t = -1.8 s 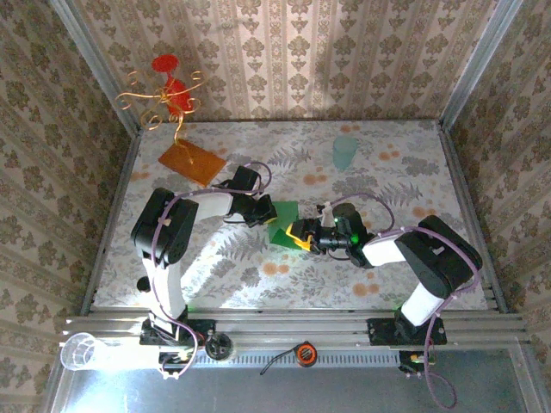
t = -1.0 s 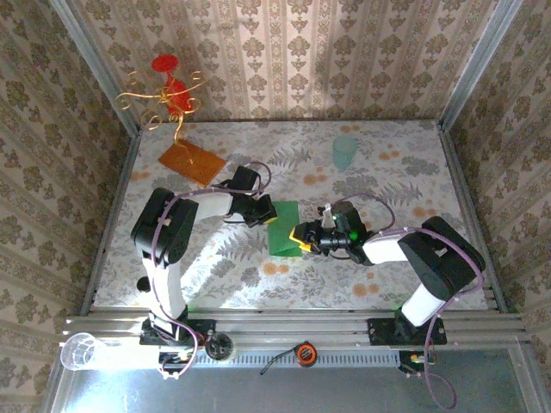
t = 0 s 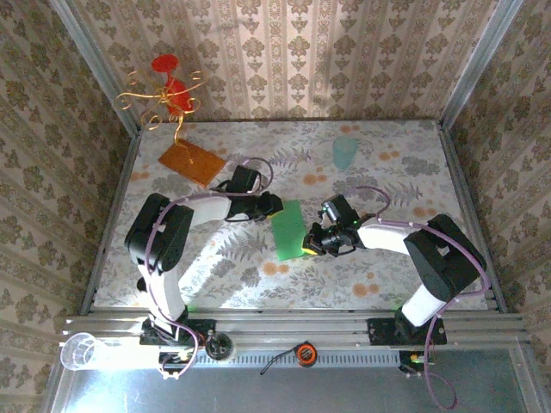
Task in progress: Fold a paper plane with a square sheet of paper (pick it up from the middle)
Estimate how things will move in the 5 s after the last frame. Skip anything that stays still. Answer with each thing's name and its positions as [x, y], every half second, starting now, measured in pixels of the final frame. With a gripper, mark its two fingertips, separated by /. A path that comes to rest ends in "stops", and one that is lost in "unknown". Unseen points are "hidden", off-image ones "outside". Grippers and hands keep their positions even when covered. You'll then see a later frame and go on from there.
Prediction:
robot's right gripper: [304, 247]/[305, 247] [306, 247]/[306, 247] [291, 240]/[292, 240] [288, 234]/[288, 234] [287, 231]/[287, 232] [285, 230]/[286, 230] [288, 229]/[289, 229] stops

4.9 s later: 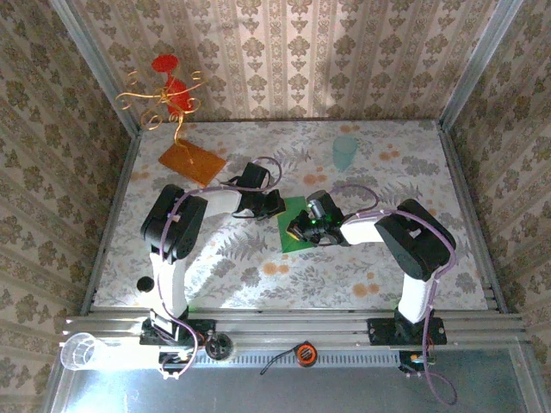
robot's left gripper: [283, 211]/[284, 211] [283, 211]/[285, 211] [274, 207]/[278, 205] [263, 216]/[267, 214] [270, 221]/[272, 220] [278, 222]/[278, 221] [276, 219]/[276, 218] [279, 222]/[280, 222] [285, 223]/[285, 223] stops

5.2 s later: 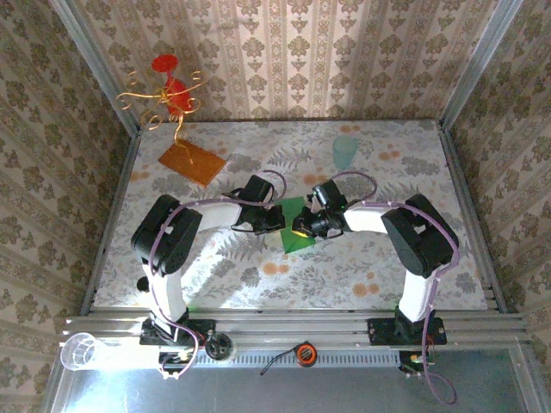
robot's left gripper: [283, 227]/[284, 227] [284, 225]/[284, 225] [290, 231]/[290, 231] [292, 238]/[292, 238] [292, 241]/[293, 241] [289, 245]/[290, 245] [288, 246]/[289, 246] [280, 252]/[281, 252] [286, 243]/[286, 243] stops

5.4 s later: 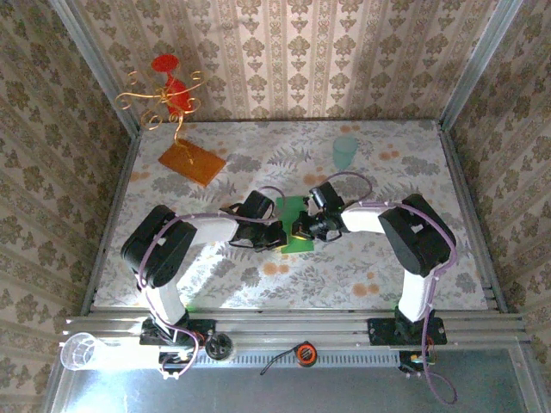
robot's left gripper: [285, 245]/[285, 245] [284, 245]/[285, 245] [285, 245]/[285, 245] [287, 243]/[288, 243] [292, 239]/[293, 239] [277, 253]/[281, 251] [283, 223]/[293, 220] [280, 223]/[290, 219] stops
robot's right gripper: [294, 232]/[295, 232] [313, 217]/[313, 217] [299, 225]/[299, 225] [299, 228]/[299, 229] [298, 228]/[298, 228] [298, 228]/[298, 228] [303, 210]/[309, 213] [309, 219]/[316, 224] [302, 224]/[308, 228] [299, 228]/[304, 231] [295, 225]/[298, 228]

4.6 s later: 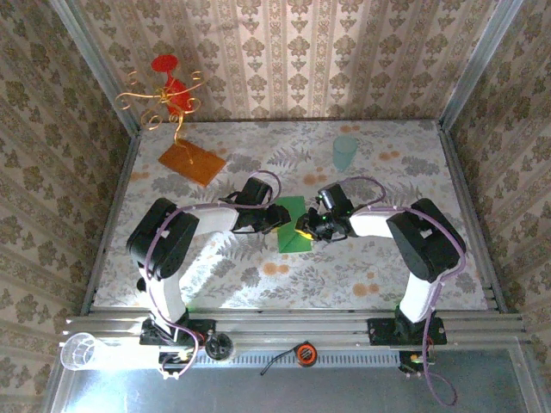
green paper sheet: [292, 225] [292, 225] [291, 211] [291, 198] [290, 184] [287, 184] [288, 182] [287, 182] [288, 181] [274, 182] [259, 184]
robot's left gripper: [279, 225]/[288, 221] [279, 225]/[288, 221] [279, 225]/[288, 220] [264, 210]/[276, 203] [259, 196]/[276, 185] [276, 193]/[287, 184] [280, 185]/[284, 179] [277, 185]/[280, 182] [277, 186]/[279, 184] [278, 184]/[278, 183] [256, 187]/[256, 187]
robot's right gripper: [297, 228]/[302, 231] [294, 225]/[297, 227] [294, 227]/[296, 228] [296, 217]/[296, 217] [295, 189]/[296, 189] [290, 185]/[291, 185] [291, 187]/[292, 187] [294, 187]/[294, 187] [294, 187]/[294, 187] [294, 187]/[296, 189] [312, 186]/[324, 193]

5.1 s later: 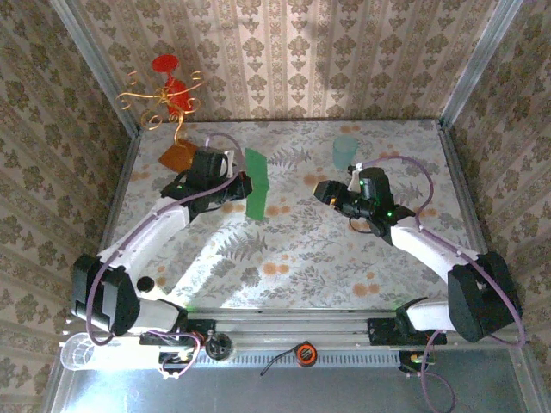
green paper sheet: [257, 184] [251, 200] [268, 215] [268, 220] [268, 220] [277, 221] [284, 222] [288, 223] stops
robot's left gripper: [250, 185]/[251, 185] [241, 198]/[241, 198] [274, 215]/[281, 218] [230, 202]/[257, 202] [191, 211]/[221, 201] [200, 212]/[229, 203] [216, 214]/[242, 205] [248, 224]/[269, 216] [261, 230]/[275, 225] [266, 236]/[277, 232] [269, 240]/[279, 237]
robot's right gripper: [316, 188]/[329, 195] [337, 196]/[352, 205] [355, 193]/[370, 204] [320, 208]/[331, 211] [265, 227]/[270, 226] [265, 237]/[271, 235] [291, 242]/[297, 241] [294, 225]/[300, 226] [302, 226]/[305, 227] stops

